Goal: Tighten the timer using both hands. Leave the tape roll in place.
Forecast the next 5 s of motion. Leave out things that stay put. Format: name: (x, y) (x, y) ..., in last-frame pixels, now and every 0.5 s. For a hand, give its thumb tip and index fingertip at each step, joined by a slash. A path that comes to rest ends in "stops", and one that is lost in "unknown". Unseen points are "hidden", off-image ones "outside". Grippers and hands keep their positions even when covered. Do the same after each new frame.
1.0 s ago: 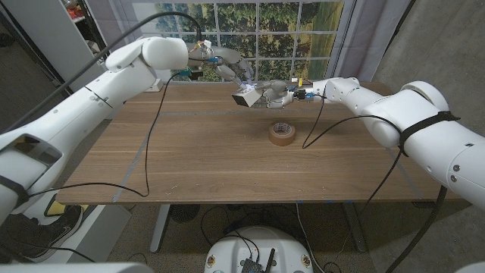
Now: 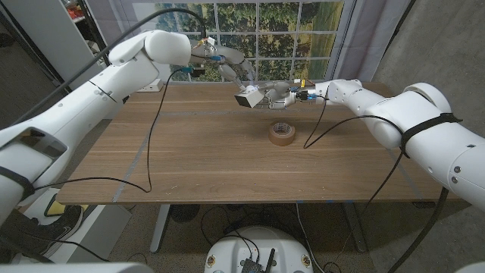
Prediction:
white kitchen timer: (250, 96) (252, 98) (253, 99) (254, 101) (256, 105) (259, 111) (264, 115) (269, 119) (279, 121) (289, 125) (295, 130)
left five-fingered robot hand: (246, 89)/(253, 84) (248, 90)/(254, 85) (250, 90)/(255, 86) (250, 88)/(255, 83) (246, 80)/(253, 73) (243, 73)/(249, 65) (240, 71)/(246, 63) (238, 68)/(242, 61) (233, 67)/(237, 62) (225, 73)/(228, 66) (215, 81)/(219, 72)
right five-fingered robot hand: (255, 106)/(247, 86) (257, 108)/(247, 89) (259, 108)/(247, 90) (260, 108)/(247, 91) (263, 109)/(247, 94) (265, 110)/(249, 100) (266, 111)/(253, 104) (267, 113)/(257, 108) (275, 114)/(267, 110) (283, 117)/(275, 115) (289, 121)/(281, 123)

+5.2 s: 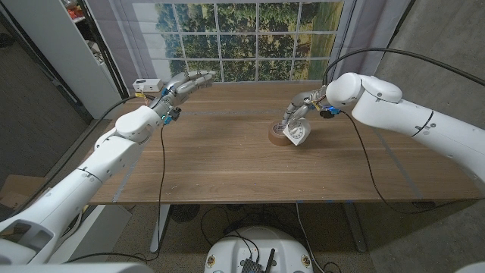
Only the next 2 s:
white kitchen timer: (297, 132) (303, 140) (303, 152) stops
right five-fingered robot hand: (292, 123)/(283, 127) (296, 133)/(289, 133) (298, 138)/(292, 136) (295, 133)/(289, 131) (293, 129)/(286, 127)

